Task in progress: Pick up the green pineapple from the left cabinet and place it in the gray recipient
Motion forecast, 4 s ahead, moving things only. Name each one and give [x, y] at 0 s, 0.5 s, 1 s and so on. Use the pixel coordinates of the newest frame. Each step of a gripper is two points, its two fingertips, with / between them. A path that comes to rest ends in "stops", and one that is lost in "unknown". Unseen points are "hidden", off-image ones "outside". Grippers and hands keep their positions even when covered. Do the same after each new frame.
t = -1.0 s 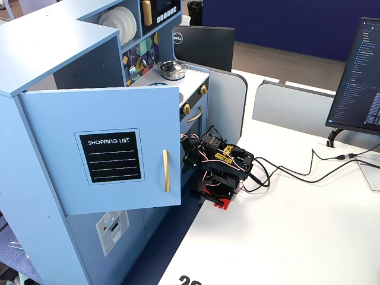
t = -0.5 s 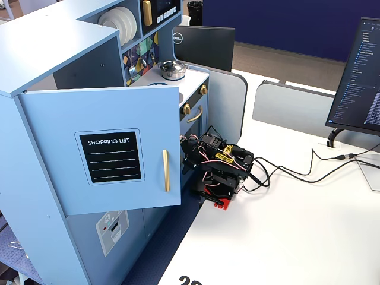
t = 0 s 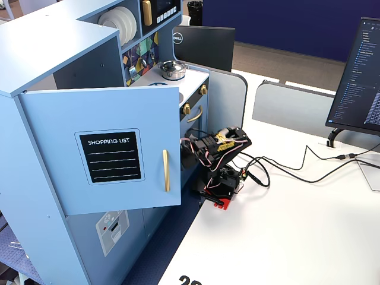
black robot gripper: [152, 175]/[150, 170] [132, 162]/[131, 146] [121, 156]/[122, 143] [111, 150]/[113, 140] [145, 135]/[148, 126] [138, 73]/[148, 66] [135, 109]/[143, 100] [151, 121]/[156, 112] [163, 173]/[161, 169]

